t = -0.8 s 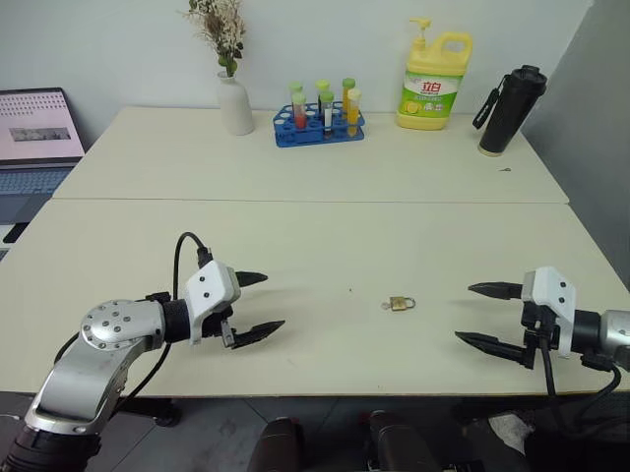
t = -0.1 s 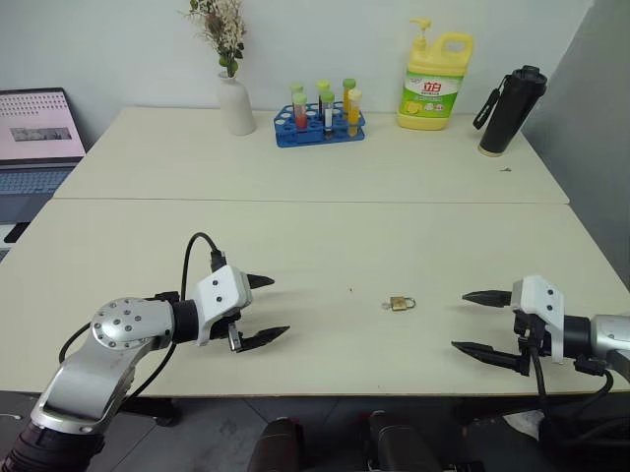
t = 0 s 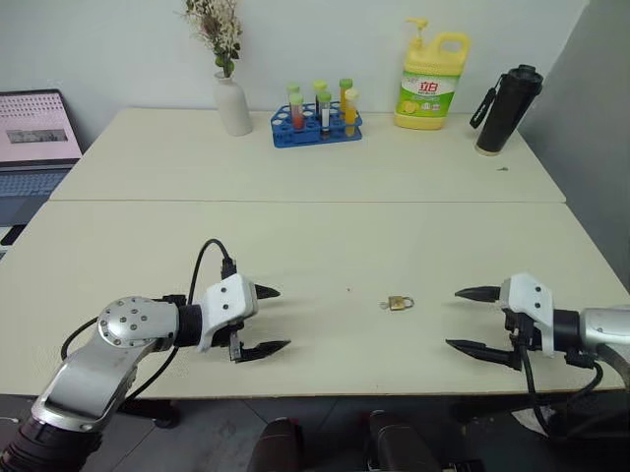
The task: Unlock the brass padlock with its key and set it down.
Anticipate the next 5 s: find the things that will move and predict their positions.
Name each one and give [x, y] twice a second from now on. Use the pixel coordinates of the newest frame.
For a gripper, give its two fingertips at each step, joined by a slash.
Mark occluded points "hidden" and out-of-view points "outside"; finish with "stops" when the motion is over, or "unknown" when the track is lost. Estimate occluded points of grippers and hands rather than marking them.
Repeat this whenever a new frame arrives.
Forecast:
brass padlock: [402, 304] [402, 304] [402, 304] [402, 304] [394, 278] [387, 243] [381, 235] [375, 228] stops
small silver key: [387, 306] [387, 306] [387, 306] [387, 306] [378, 279] [370, 243] [363, 235] [358, 228] stops
left gripper: [281, 293]/[291, 341] [297, 294]/[306, 345] [306, 296]/[313, 349] [309, 296]/[316, 349] [321, 267]/[334, 312] [332, 234]/[349, 269] [346, 227]/[356, 249] [359, 224]/[362, 230] [358, 227]/[360, 231] [358, 229]/[358, 232] [359, 226]/[362, 237]
right gripper: [454, 294]/[445, 340] [415, 282]/[413, 323] [397, 286]/[398, 315] [395, 295]/[396, 313] [389, 270]/[389, 286] [383, 233]/[382, 251] [377, 224]/[376, 243] [371, 217]/[370, 236] stops

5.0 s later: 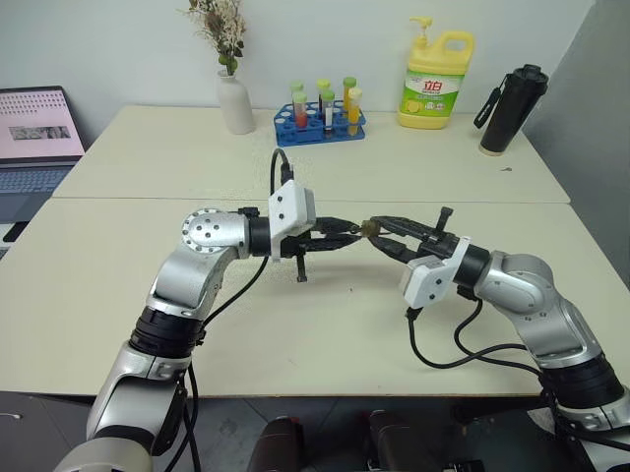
brass padlock: [373, 229] [373, 229] [373, 229] [373, 230] [376, 234] [382, 247] [379, 261] [377, 270] [375, 274] [366, 289] [363, 296]
left gripper: [359, 226]/[362, 237] [360, 216]/[371, 243] [365, 215]/[377, 241] [372, 224]/[378, 234] [373, 230]/[378, 239] [380, 242]/[384, 253] [379, 255]/[383, 267] [378, 263]/[381, 275] [375, 266]/[379, 278] [368, 283]/[371, 291] [367, 290]/[370, 297]
right gripper: [370, 218]/[368, 237] [369, 219]/[368, 238] [368, 219]/[367, 239] [378, 214]/[372, 241] [410, 233]/[396, 274] [398, 248]/[394, 262] [391, 259]/[390, 264] [389, 271]/[389, 277] [398, 286]/[398, 292] [411, 287]/[404, 328] [408, 289]/[400, 345]

